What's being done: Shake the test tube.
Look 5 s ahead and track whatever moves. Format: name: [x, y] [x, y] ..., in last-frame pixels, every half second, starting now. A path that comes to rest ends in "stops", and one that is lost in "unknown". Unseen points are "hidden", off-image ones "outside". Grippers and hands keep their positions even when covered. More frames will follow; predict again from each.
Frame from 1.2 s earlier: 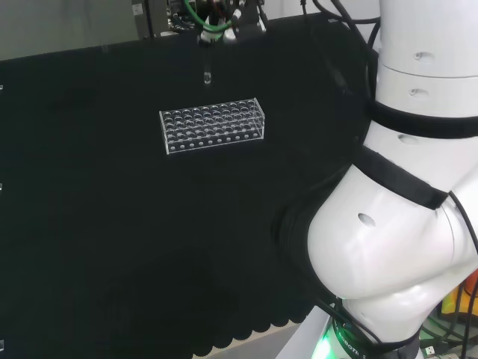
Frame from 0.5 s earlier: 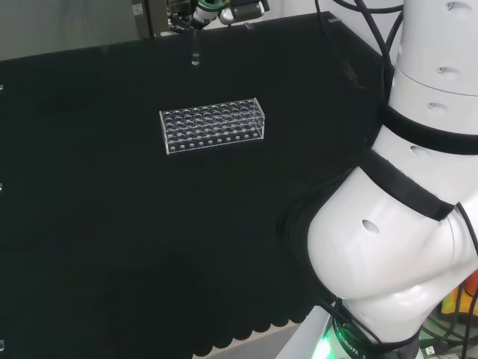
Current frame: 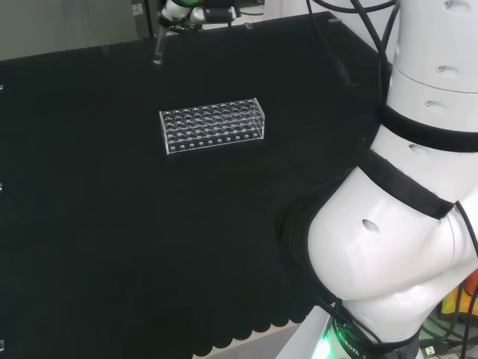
clear test tube: [161, 42] [176, 43] [230, 44] [292, 40] [281, 41] [214, 42] [189, 39] [190, 39] [241, 46] [256, 45] [235, 47]
robot's hand: [166, 15] [158, 11] [225, 24] [296, 17] [288, 18] [217, 20] [171, 1] [188, 13] [237, 25] [265, 18] [235, 26]

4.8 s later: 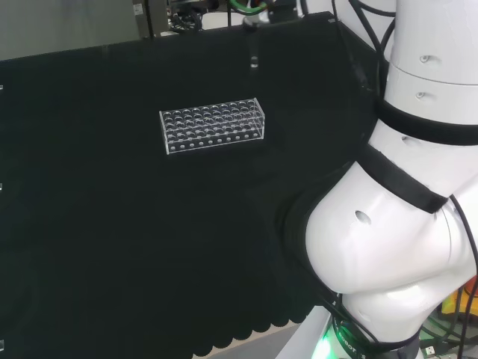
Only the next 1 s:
clear test tube: [253, 46] [208, 49] [196, 47]
robot's hand: [252, 23] [210, 26] [198, 23]

